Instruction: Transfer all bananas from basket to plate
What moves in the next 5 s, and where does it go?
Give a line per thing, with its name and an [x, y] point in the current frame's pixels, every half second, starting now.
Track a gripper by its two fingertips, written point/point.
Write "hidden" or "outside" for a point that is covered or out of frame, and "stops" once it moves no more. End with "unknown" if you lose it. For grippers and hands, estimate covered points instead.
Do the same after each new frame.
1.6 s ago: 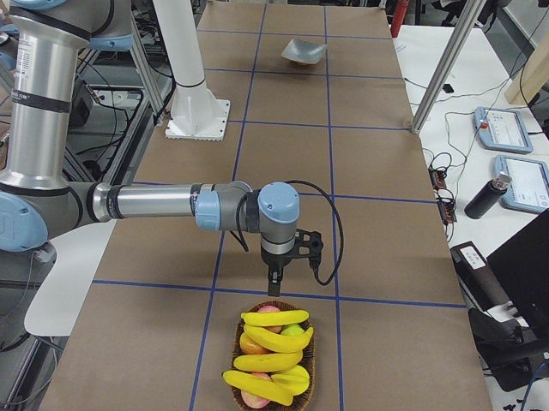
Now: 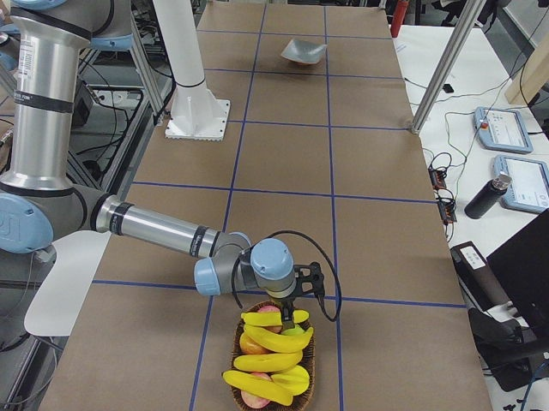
yellow banana: [274, 319] [288, 307] [301, 295] [316, 286] [337, 285] stops
robot's right gripper: [287, 289]/[291, 320] [280, 294]/[284, 324] [279, 303]/[281, 321] [278, 307]/[280, 321] [289, 307]/[289, 307] [330, 271]/[331, 284] [341, 252]/[340, 273] [339, 262]/[335, 282] [339, 268]/[333, 288] [334, 269]/[327, 287] [332, 269]/[326, 287]

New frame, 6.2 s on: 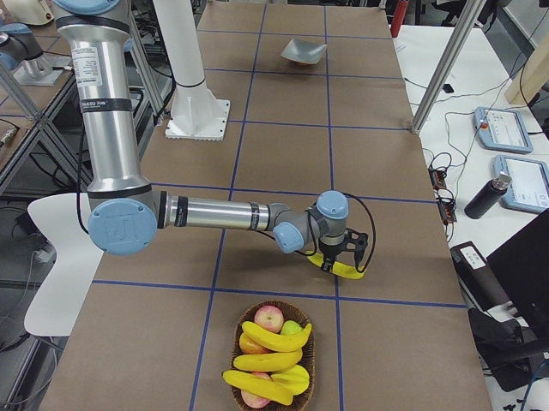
yellow banana: [335, 266] [339, 219] [343, 172] [347, 129] [347, 105] [349, 92] [345, 80] [340, 70] [331, 64] [322, 57] [314, 52]
robot's left gripper: outside outside outside [337, 20]/[328, 22] [324, 39]/[317, 36] [308, 47]/[306, 40] [300, 55]/[302, 43] [296, 58]/[301, 43] [296, 56]/[303, 39] [295, 54]/[302, 37] [295, 51]/[300, 40]
robot's right gripper: [333, 262]/[330, 271] [359, 218]/[358, 227] [360, 169]/[360, 178] [342, 124]/[342, 134] [341, 98]/[339, 108] [345, 86]/[342, 96] [346, 74]/[341, 83] [340, 61]/[336, 71] [325, 54]/[321, 63] [314, 46]/[310, 55] [312, 43]/[309, 53]

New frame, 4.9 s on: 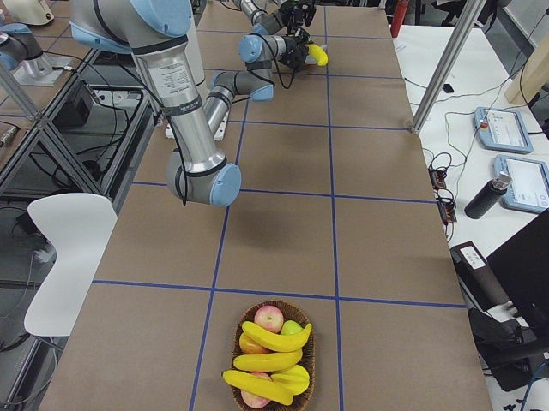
yellow banana: [314, 52] [313, 53] [312, 54] [309, 51] [304, 47] [302, 46] [304, 48] [305, 50] stops
robot's left gripper: [296, 52]/[300, 40] [294, 51]/[298, 40] [293, 51]/[296, 44] [291, 54]/[294, 47] [289, 51]/[291, 45] [292, 46]/[294, 41] [294, 50]/[296, 46] [290, 49]/[292, 45] [291, 48]/[295, 39] [298, 41]/[303, 29] [313, 24]/[315, 16]
robot's right gripper: [312, 43]/[309, 53] [312, 43]/[309, 53] [314, 35]/[308, 58] [319, 49]/[313, 73] [337, 92]/[330, 114] [348, 148]/[345, 170] [349, 198]/[353, 224] [349, 207]/[354, 235] [350, 208]/[355, 236] [345, 226]/[349, 254] [337, 245]/[341, 275]

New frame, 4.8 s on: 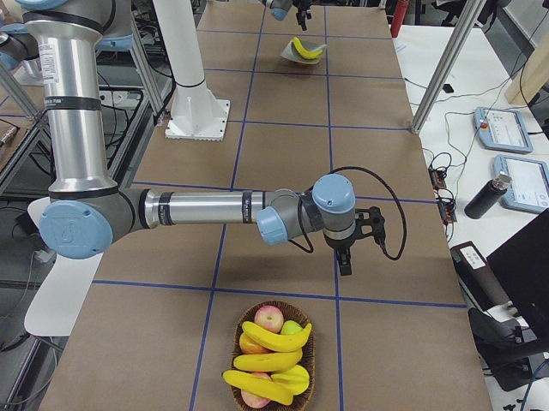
curved yellow banana: [278, 340] [278, 340] [278, 340] [278, 340] [278, 340] [278, 340] [278, 339] [278, 338] [301, 318] [331, 274] [347, 194]
robot's left gripper: [306, 33]/[310, 22] [322, 16]/[320, 11] [330, 9]/[324, 10] [331, 8]/[324, 9] [330, 7]/[324, 8] [330, 7]/[324, 8] [330, 7]/[323, 8] [330, 7]/[323, 8] [330, 8]/[323, 9] [334, 8]/[329, 8] [335, 24]/[331, 20]
robot's right gripper: [341, 240]/[346, 269] [328, 255]/[331, 284] [296, 286]/[300, 318] [274, 327]/[276, 362] [277, 331]/[279, 365] [281, 330]/[282, 361] [280, 334]/[281, 360] [284, 337]/[285, 350] [304, 323]/[307, 336] [344, 275]/[345, 288] [352, 196]/[351, 206]

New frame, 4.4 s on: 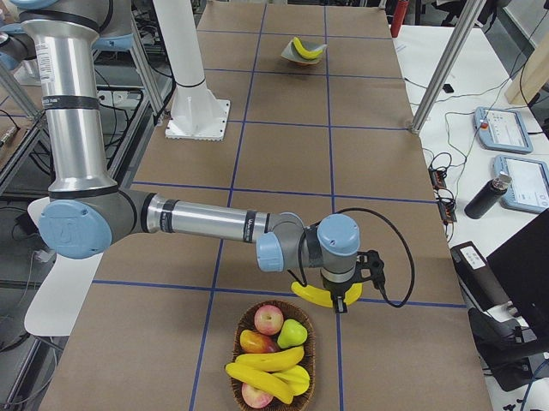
curved yellow banana: [327, 295] [344, 214] [352, 144] [344, 107] [331, 82] [323, 66] [319, 59] [316, 56] [314, 56] [311, 53] [308, 49]
robot's left gripper: [332, 8]/[327, 8] [336, 19]/[333, 16] [326, 37]/[323, 30] [315, 48]/[313, 39] [303, 52]/[301, 42] [297, 52]/[295, 41] [293, 55]/[291, 44] [291, 56]/[288, 46] [289, 55]/[288, 50] stops
robot's right gripper: [335, 293]/[337, 306] [352, 216]/[352, 227] [353, 144]/[351, 154] [346, 89]/[342, 99] [327, 70]/[324, 80] [315, 64]/[313, 73] [312, 58]/[310, 67] [311, 56]/[309, 65] [307, 56]/[305, 65] [306, 46]/[303, 61] [315, 50]/[311, 74]

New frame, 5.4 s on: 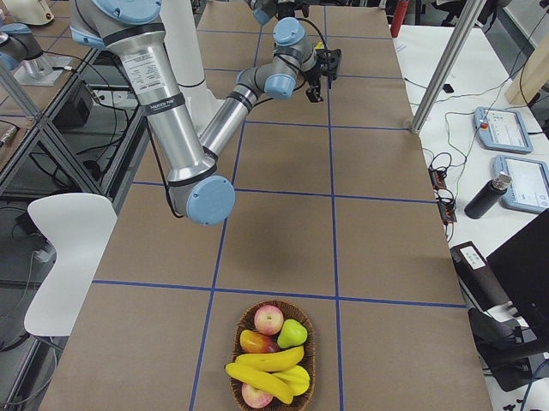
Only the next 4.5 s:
robot's left gripper: [287, 54]/[286, 52] [283, 51]/[282, 49] [286, 53]/[284, 52] [292, 52]/[290, 52] [303, 44]/[298, 43] [315, 38]/[310, 35] [320, 37]/[315, 34] stops
robot's right gripper: [327, 78]/[322, 101] [343, 125]/[340, 147] [346, 161]/[346, 184] [347, 169]/[348, 193] [344, 187]/[347, 213] [330, 237]/[335, 265] [290, 301]/[296, 334] [260, 348]/[260, 386] [253, 359]/[247, 398] [254, 371]/[246, 408]

